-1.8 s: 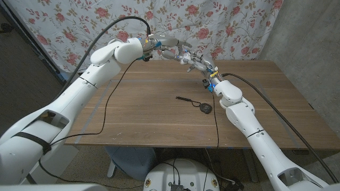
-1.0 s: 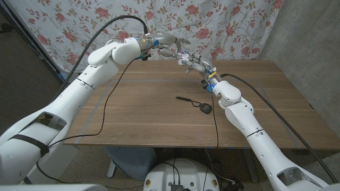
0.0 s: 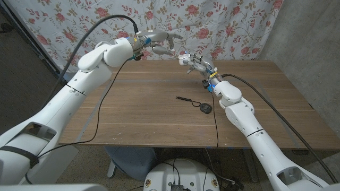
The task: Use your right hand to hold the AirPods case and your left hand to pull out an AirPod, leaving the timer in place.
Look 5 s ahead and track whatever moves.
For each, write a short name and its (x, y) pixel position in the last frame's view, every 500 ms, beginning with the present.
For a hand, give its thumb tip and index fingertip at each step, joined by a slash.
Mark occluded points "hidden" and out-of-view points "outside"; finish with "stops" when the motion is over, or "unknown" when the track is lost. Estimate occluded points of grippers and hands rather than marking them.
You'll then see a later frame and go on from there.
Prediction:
white AirPods case: (184, 59) (188, 57) (190, 56) (192, 54) (194, 54) stops
white AirPod earbud: (172, 53) (168, 55) (164, 59) (161, 63) (158, 67) (155, 71) (152, 75) (151, 79) (148, 81) (146, 84) (145, 85)
white AirPod earbud: (185, 56) (189, 54) (191, 53) (193, 52) (195, 51) stops
left robot hand: (171, 53)/(172, 49) (167, 57)/(168, 52) (164, 60)/(164, 56) (161, 64)/(161, 60) (158, 67)/(157, 64) (155, 72)/(154, 68) (152, 76)/(152, 72) (150, 79)/(150, 75) (148, 81)/(148, 78) (145, 84)/(146, 80) (145, 85)/(146, 82)
right robot hand: (184, 62)/(185, 53) (187, 59)/(189, 51) (190, 58)/(192, 50) (191, 56)/(194, 49) (193, 56)/(196, 48) stops

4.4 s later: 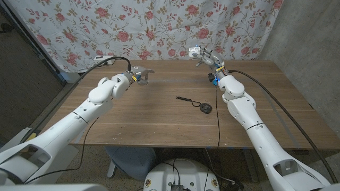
white AirPod earbud: (147, 83) (145, 85) (145, 86) (146, 87) (146, 89) stops
left robot hand: (146, 83)/(147, 80) (145, 85)/(146, 82) (145, 86)/(146, 83) (145, 87)/(146, 84) (146, 88)/(145, 85) (146, 89)/(146, 85) (149, 86)/(148, 82) (155, 78)/(154, 74) (161, 69)/(160, 64) (163, 63)/(161, 58) (166, 60)/(164, 54)

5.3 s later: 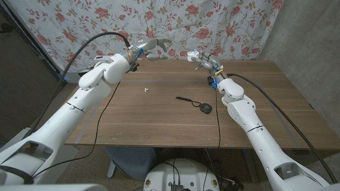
left robot hand: (167, 58)/(166, 52) (168, 56)/(167, 50) (169, 56)/(168, 50) (170, 56)/(169, 50) (172, 56)/(172, 50) (176, 55)/(175, 48) (178, 54)/(178, 48) (181, 54)/(180, 49) (183, 55)/(181, 50) stops
right robot hand: (192, 58)/(195, 50) (192, 59)/(194, 51) (191, 59)/(193, 51) (189, 60)/(192, 52) (189, 60)/(191, 53) (189, 61)/(191, 53) (188, 61)/(190, 53) stops

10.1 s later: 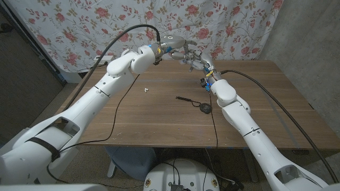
white AirPods case: (185, 59) (185, 59) (185, 59) (185, 59) (185, 59) (186, 59) (186, 59) (188, 58) (190, 57) (192, 56) (194, 56)
white AirPod earbud: (188, 56) (188, 56) (187, 56) (187, 56) (186, 56) (185, 54) (184, 52) (183, 51) (179, 51) (174, 51) (165, 51)
left robot hand: (189, 58)/(188, 54) (189, 57)/(188, 54) (188, 57)/(187, 54) (188, 58)/(187, 54) (187, 58)/(186, 54) (185, 55)/(185, 51) (184, 53)/(184, 49) (182, 52)/(182, 48) (179, 52)/(179, 48) (174, 52)/(174, 48) (165, 51)/(164, 47)
right robot hand: (184, 62)/(187, 51) (184, 62)/(187, 51) (184, 62)/(187, 51) (184, 62)/(187, 51) (184, 62)/(186, 51) (185, 61)/(187, 51) (186, 61)/(188, 51) (188, 61)/(189, 51) (190, 60)/(191, 50) (191, 59)/(193, 50) (193, 59)/(196, 49)

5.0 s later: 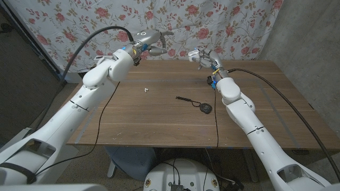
white AirPod earbud: (165, 51) (159, 54) (151, 59) (145, 62) (139, 66) (136, 70) (135, 74) (135, 79) (135, 83) (135, 85) (135, 88)
left robot hand: (165, 51)/(164, 47) (159, 54)/(157, 50) (150, 59)/(150, 55) (144, 63)/(143, 58) (139, 66)/(137, 62) (136, 70)/(134, 66) (135, 74)/(133, 71) (135, 79)/(134, 76) (135, 83)/(134, 79) (134, 85)/(134, 82) (135, 87)/(135, 84)

